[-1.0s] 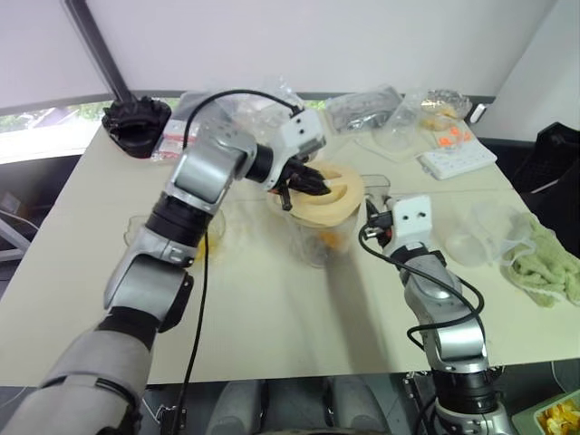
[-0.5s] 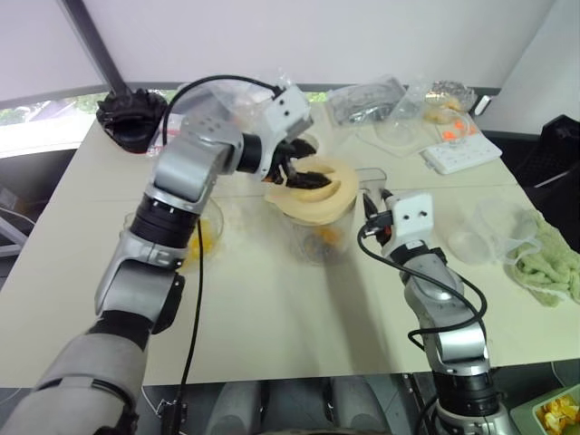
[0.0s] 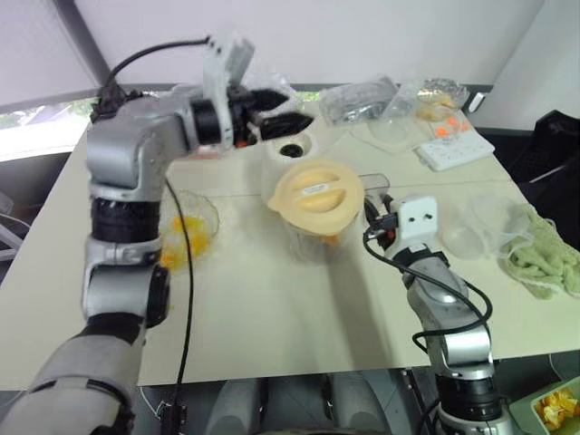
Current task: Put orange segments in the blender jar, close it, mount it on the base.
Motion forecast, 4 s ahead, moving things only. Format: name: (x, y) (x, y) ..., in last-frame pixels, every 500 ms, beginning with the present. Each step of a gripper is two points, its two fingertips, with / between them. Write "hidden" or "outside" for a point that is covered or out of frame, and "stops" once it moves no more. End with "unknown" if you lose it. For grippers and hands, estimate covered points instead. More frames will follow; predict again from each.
clear blender jar: (323, 218) (385, 156) (372, 45) (319, 70) (304, 79) (300, 80) (298, 88) (298, 96) (298, 98)
yellow blender lid: (318, 196) (388, 121) hidden (310, 12) (304, 22) (299, 24) (296, 34) (296, 46) (296, 48)
left gripper: (314, 118)/(290, 98) (280, 204)/(260, 181) (293, 228)/(271, 203) (284, 234)/(262, 211) (282, 235)/(258, 212) (282, 234)/(259, 210) (281, 234)/(258, 211) (284, 233)/(260, 210) (285, 233)/(262, 209)
right gripper: (365, 197)/(384, 193) (436, 139)/(450, 137) (441, 7)/(451, 5) (374, 45)/(383, 42) (353, 58)/(363, 54) (348, 58)/(358, 55) (346, 69)/(356, 65) (345, 77)/(357, 74) (345, 102)/(372, 96)

